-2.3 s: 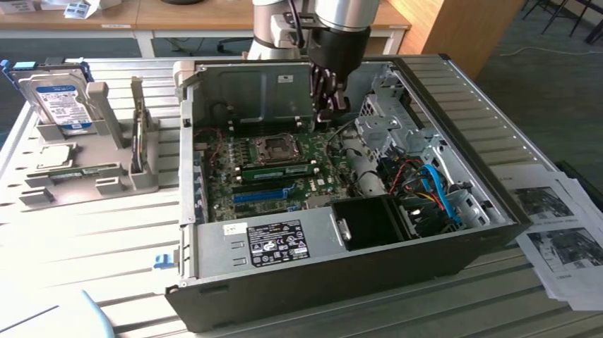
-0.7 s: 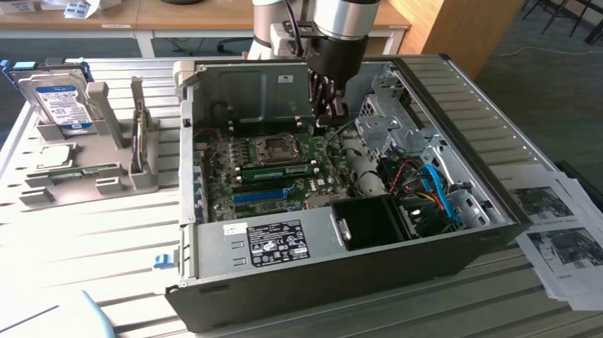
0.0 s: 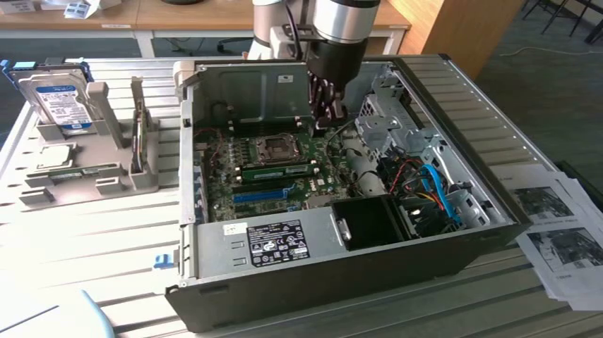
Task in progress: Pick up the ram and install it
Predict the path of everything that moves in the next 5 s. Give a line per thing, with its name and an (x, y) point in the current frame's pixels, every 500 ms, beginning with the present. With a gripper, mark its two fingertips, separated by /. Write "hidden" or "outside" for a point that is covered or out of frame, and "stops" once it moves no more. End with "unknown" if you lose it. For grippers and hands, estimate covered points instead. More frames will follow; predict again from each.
black robot gripper: (316, 138)/(318, 135) (316, 139)/(318, 137) (316, 141)/(318, 138) (316, 143)/(318, 140) (316, 144)/(318, 141) (316, 145)/(318, 142) (315, 146)/(317, 144) (315, 148)/(317, 145) stops

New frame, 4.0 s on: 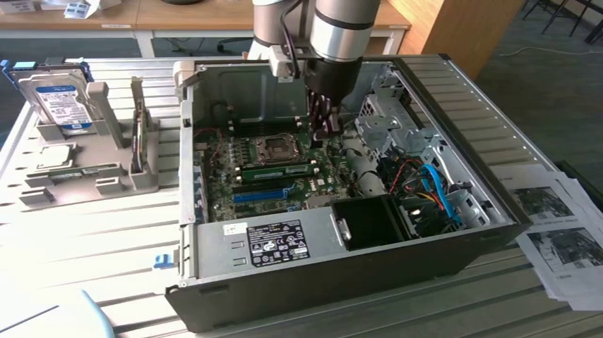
black robot gripper: (315, 149)/(317, 146) (315, 150)/(317, 147) (315, 151)/(317, 148) (315, 152)/(316, 150) (314, 154)/(316, 151) (314, 155)/(316, 152) (314, 156)/(316, 153) (313, 158)/(315, 155) (313, 160)/(315, 157) stops

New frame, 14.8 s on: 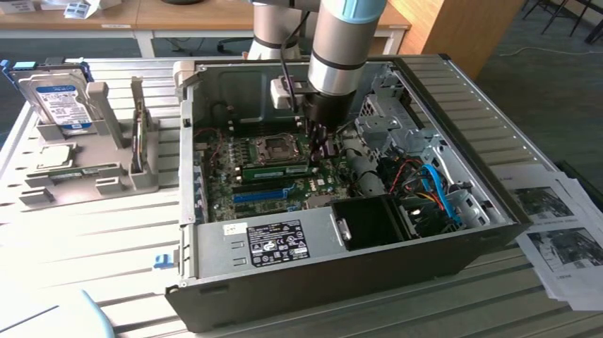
black robot gripper: (313, 168)/(315, 165) (313, 166)/(315, 164) (314, 165)/(316, 162) (314, 163)/(316, 160) (315, 161)/(317, 159) (315, 160)/(317, 157) (315, 158)/(317, 155) (315, 157)/(317, 154) (312, 157)/(314, 154) (305, 157)/(307, 154) (298, 158)/(300, 155)

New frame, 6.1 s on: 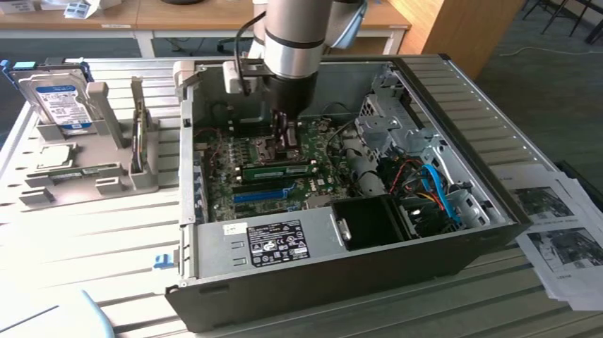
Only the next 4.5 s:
black robot gripper: (280, 160)/(282, 157) (270, 161)/(272, 158) (265, 161)/(267, 158) (263, 161)/(265, 159) (259, 161)/(261, 159) stops

